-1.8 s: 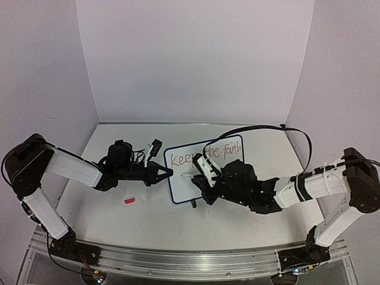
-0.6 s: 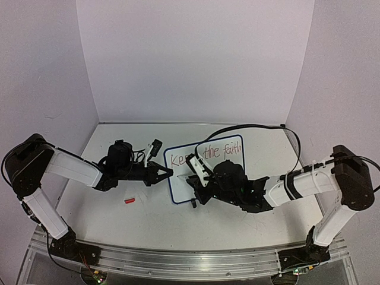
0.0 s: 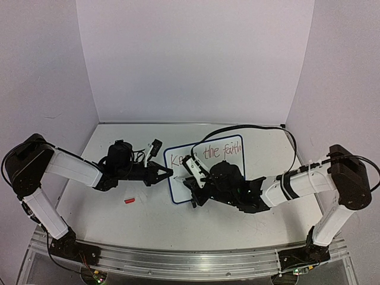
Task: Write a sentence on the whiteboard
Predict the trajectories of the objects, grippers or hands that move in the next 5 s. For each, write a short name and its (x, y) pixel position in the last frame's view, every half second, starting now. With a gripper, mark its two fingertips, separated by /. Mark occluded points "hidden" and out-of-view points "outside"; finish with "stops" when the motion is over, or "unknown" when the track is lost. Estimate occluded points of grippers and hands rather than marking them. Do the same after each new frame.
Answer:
white marker with red tip: (186, 180) (186, 180) (186, 181) (189, 182) (190, 183) (190, 185) (188, 188) (192, 181) stops
right gripper: (183, 182)/(185, 179) (183, 182)/(185, 179) (184, 183)/(186, 180) (186, 184)/(188, 181) (187, 186)/(189, 182) (187, 188)/(189, 184) (185, 190)/(187, 187) (190, 184)/(192, 180) stops

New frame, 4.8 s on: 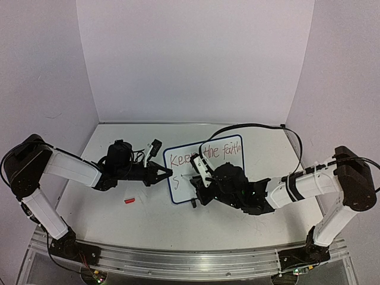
white marker with red tip: (192, 178) (193, 182) (194, 186) (195, 186) (193, 181) (192, 180) (194, 179) (195, 176) (195, 177) (196, 179) (196, 181)
right gripper: (190, 180)/(192, 177) (191, 185)/(193, 181) (191, 189)/(194, 185) (193, 188)/(195, 185) (190, 184)/(192, 180) (189, 182)/(191, 179) (192, 181)/(194, 178) (192, 178)/(195, 175) (193, 179)/(196, 176) (194, 181)/(196, 178) (193, 183)/(196, 180)

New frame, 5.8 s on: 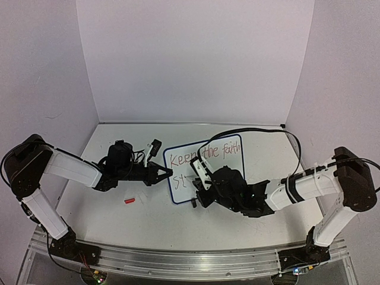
white marker with red tip: (195, 179) (196, 182) (197, 185) (197, 185) (197, 183) (198, 181) (201, 178) (205, 175) (202, 176) stops
right gripper: (192, 182)/(195, 178) (193, 185)/(196, 181) (194, 188)/(197, 184) (195, 187)/(197, 184) (195, 186)/(197, 182) (195, 184)/(197, 180) (198, 180)/(201, 177) (202, 177)/(205, 174) (200, 178)/(203, 175) (199, 178)/(201, 175) (198, 180)/(201, 177)

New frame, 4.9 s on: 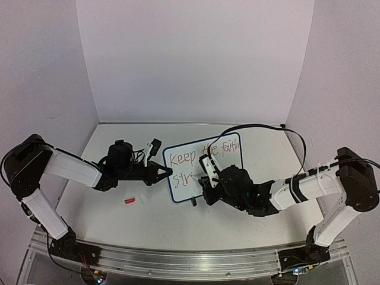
white marker with red tip: (201, 178) (203, 181) (204, 180) (205, 178) (204, 176) (202, 175) (202, 175) (209, 172) (207, 177) (206, 173) (206, 173)
right gripper: (198, 180)/(201, 177) (200, 183)/(203, 180) (201, 183)/(204, 179) (202, 181)/(205, 177) (201, 178)/(204, 175) (199, 176)/(202, 173) (199, 177)/(202, 174) (206, 174)/(209, 171) (205, 179)/(207, 176) (204, 175)/(206, 172) (203, 176)/(206, 172)

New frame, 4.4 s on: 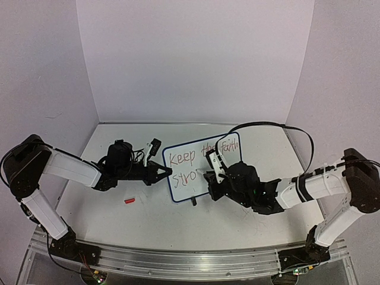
white marker with red tip: (206, 173) (206, 173) (206, 175) (206, 178) (206, 179) (206, 177) (205, 175) (207, 173) (208, 175) (208, 179) (215, 170)
right gripper: (204, 175)/(206, 172) (203, 176)/(206, 172) (203, 177)/(206, 174) (204, 181)/(206, 178) (204, 182)/(207, 178) (203, 180)/(206, 177) (203, 177)/(205, 175) (204, 176)/(207, 173) (205, 177)/(208, 174) (206, 180)/(209, 178) (213, 172)/(216, 169)

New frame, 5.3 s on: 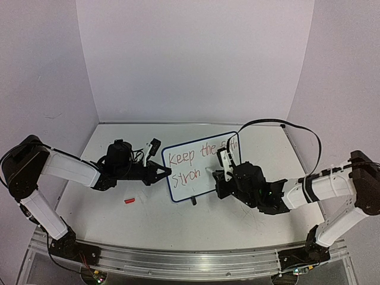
white marker with red tip: (215, 172) (213, 173) (212, 171) (210, 173) (211, 175) (212, 176) (213, 173) (213, 172) (213, 175) (213, 179) (210, 181)
right gripper: (213, 173)/(216, 170) (211, 175)/(214, 172) (209, 173)/(212, 170) (207, 175)/(210, 172) (208, 176)/(211, 173) (209, 178)/(212, 175) (210, 175)/(213, 172) (210, 174)/(213, 171) (211, 177)/(214, 174) (211, 181)/(214, 178) (208, 183)/(211, 180)

